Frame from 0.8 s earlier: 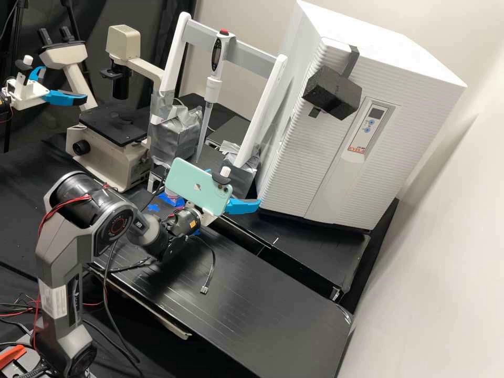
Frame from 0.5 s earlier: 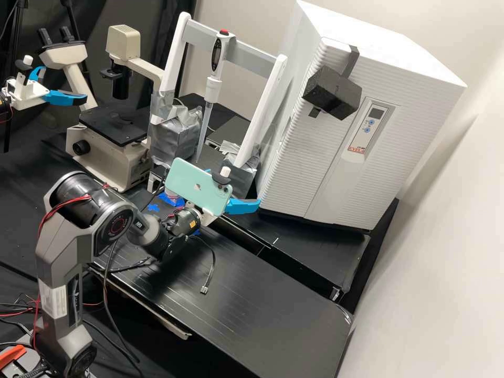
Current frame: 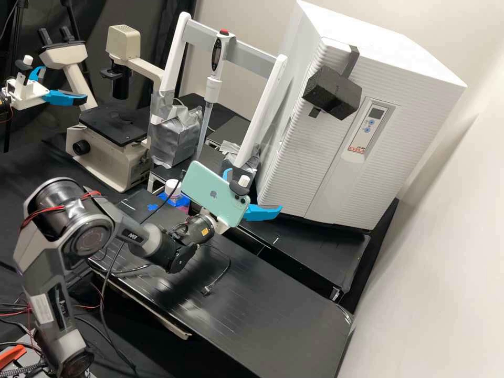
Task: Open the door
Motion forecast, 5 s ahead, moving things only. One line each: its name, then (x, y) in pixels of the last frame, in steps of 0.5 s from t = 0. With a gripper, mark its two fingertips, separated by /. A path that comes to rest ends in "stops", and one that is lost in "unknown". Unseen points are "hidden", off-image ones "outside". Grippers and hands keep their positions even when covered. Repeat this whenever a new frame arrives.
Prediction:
right gripper with blue fingers: (232, 169)/(282, 207) (256, 144)/(309, 184) (276, 124)/(331, 166) (280, 128)/(333, 167) (284, 127)/(334, 164) (286, 127)/(331, 159) (281, 122)/(332, 159) (279, 119)/(333, 158) (285, 123)/(331, 157) (287, 125)/(325, 150) (290, 126)/(319, 143)

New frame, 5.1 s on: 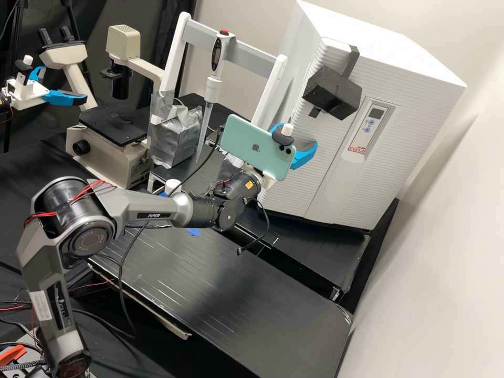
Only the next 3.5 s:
white incubator door: (354, 137) (354, 137) (355, 138) (360, 144) (370, 156) (375, 163) (379, 169) (382, 173)
right gripper with blue fingers: (291, 126)/(317, 142) (292, 128)/(315, 139) (293, 129)/(315, 140) (300, 139)/(316, 152) (307, 164)/(320, 178) (261, 149)/(280, 164) (214, 134)/(240, 150) (186, 124)/(216, 142)

